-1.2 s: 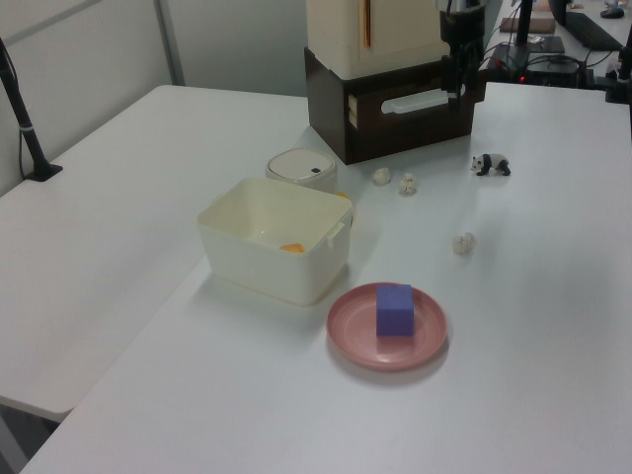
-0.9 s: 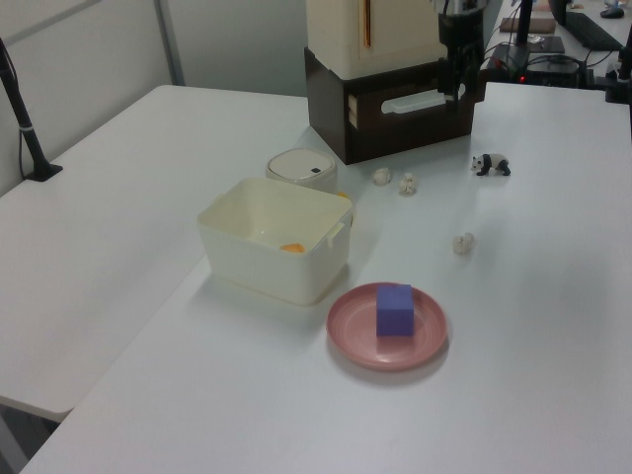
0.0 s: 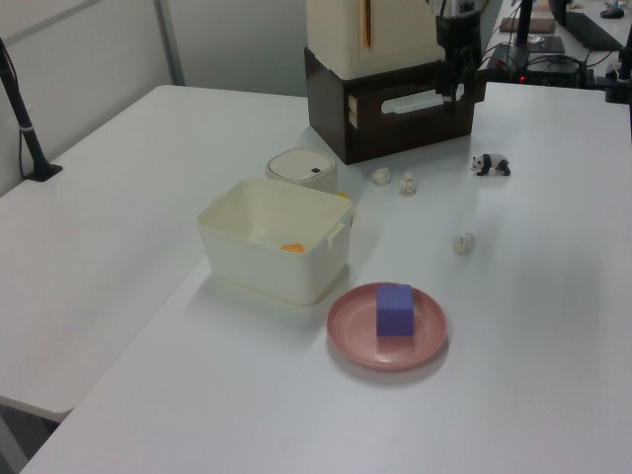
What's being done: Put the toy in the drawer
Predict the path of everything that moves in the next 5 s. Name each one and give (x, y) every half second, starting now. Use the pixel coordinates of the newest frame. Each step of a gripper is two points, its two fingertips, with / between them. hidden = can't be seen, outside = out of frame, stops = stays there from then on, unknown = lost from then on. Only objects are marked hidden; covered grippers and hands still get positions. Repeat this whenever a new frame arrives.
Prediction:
black and white panda toy: (491, 165) (491, 165) (491, 165) (491, 165) (491, 165) (490, 164) (478, 146) (442, 89) (427, 47) (431, 69) hidden
gripper: (469, 92)/(451, 110) (460, 87)/(442, 105) (457, 103)/(447, 125) (465, 141)/(460, 163) (477, 146)/(477, 166) (486, 167)/(488, 181) (475, 148)/(477, 158) (434, 83)/(436, 94) (421, 43)/(422, 56) (417, 45)/(420, 71) (414, 48)/(409, 76)

